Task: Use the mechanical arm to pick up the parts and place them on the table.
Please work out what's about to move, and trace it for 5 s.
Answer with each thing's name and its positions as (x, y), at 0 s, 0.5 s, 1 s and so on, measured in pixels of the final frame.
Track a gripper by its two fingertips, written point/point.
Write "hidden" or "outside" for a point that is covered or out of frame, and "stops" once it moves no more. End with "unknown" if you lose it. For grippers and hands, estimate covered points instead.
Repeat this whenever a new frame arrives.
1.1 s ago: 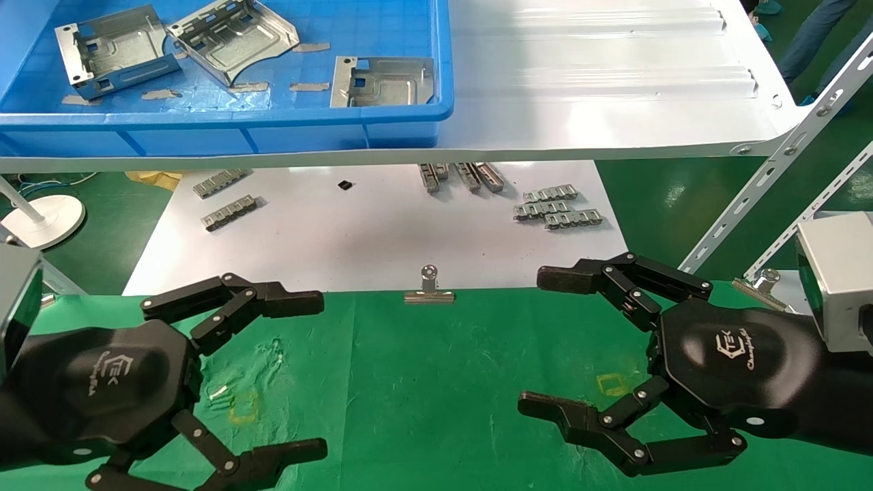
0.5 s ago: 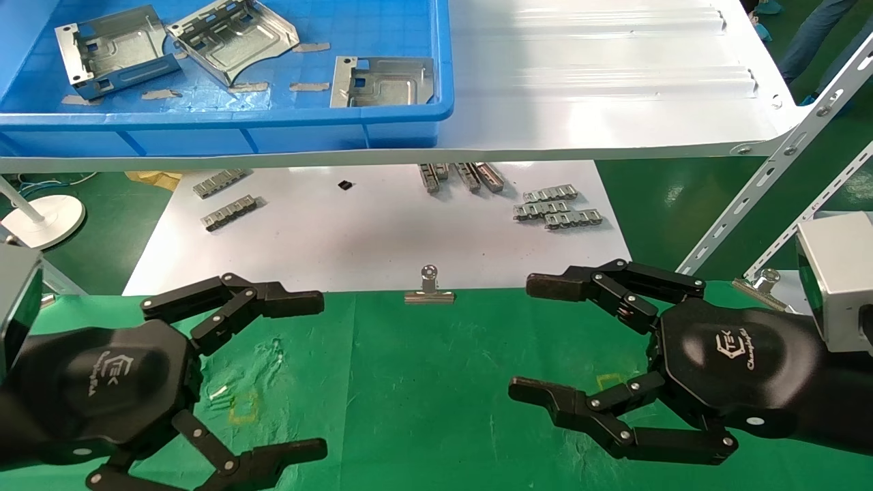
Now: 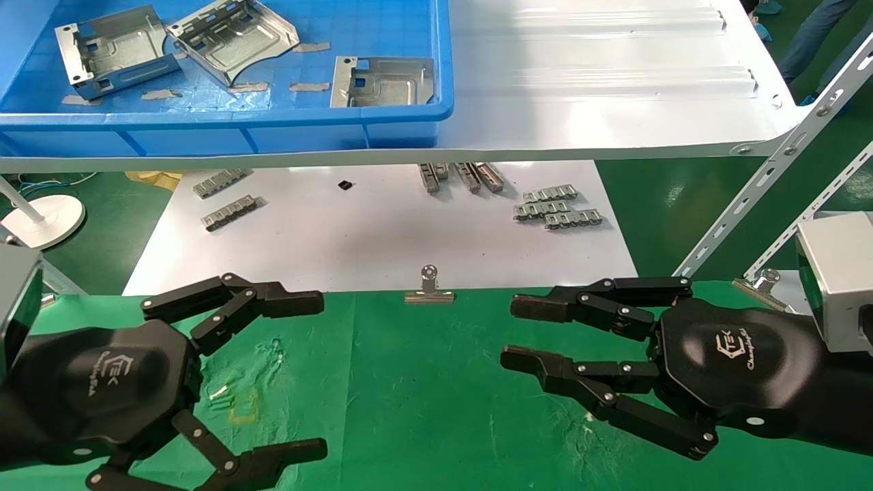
silver metal bracket: (233, 40) (233, 40) (233, 40) (233, 40) (233, 40) (233, 40) (236, 38) (242, 31) (246, 40) (248, 188) (251, 336)
left gripper: (323, 301)/(326, 447) (323, 301)/(326, 447) (308, 252)/(316, 398) (293, 0)/(301, 0) (275, 0)/(279, 9) (257, 0)/(257, 17) (240, 6)/(238, 27) (230, 12)/(227, 22) (239, 25)/(237, 32) (249, 152)/(247, 168) (258, 280)/(256, 303)
right gripper: (510, 306)/(501, 357) (506, 323)/(505, 336) (506, 323)/(505, 334) (506, 323)/(505, 334) (506, 323)/(505, 334) (506, 323)/(505, 334) (506, 323)/(505, 334) (506, 323)/(504, 334) (508, 317)/(504, 341) (519, 300)/(509, 368) (531, 282)/(513, 394)

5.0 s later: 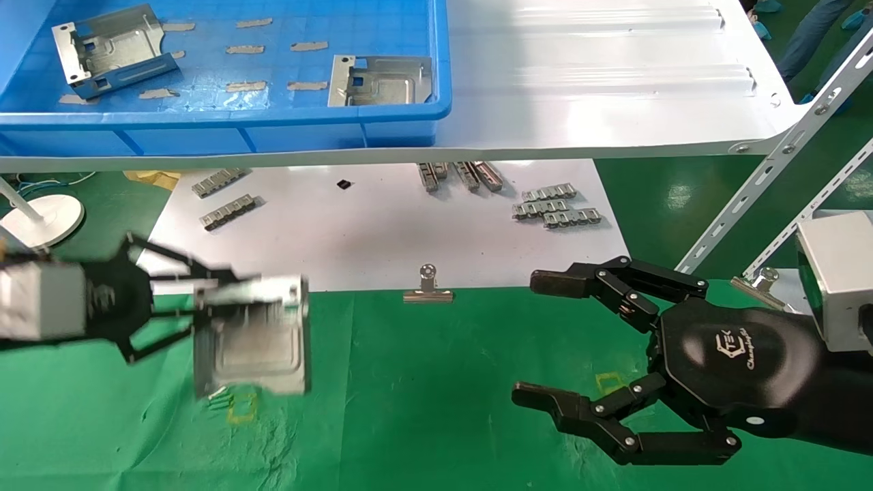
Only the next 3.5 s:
silver metal bracket: (251, 336) (231, 394) (239, 389) stops
left gripper: (258, 280)/(256, 303) (243, 346)/(243, 364) (248, 329)/(254, 359) (243, 284)/(252, 345) (247, 273)/(259, 347) (254, 263)/(270, 347) (276, 256)/(293, 349) (292, 261)/(308, 366)

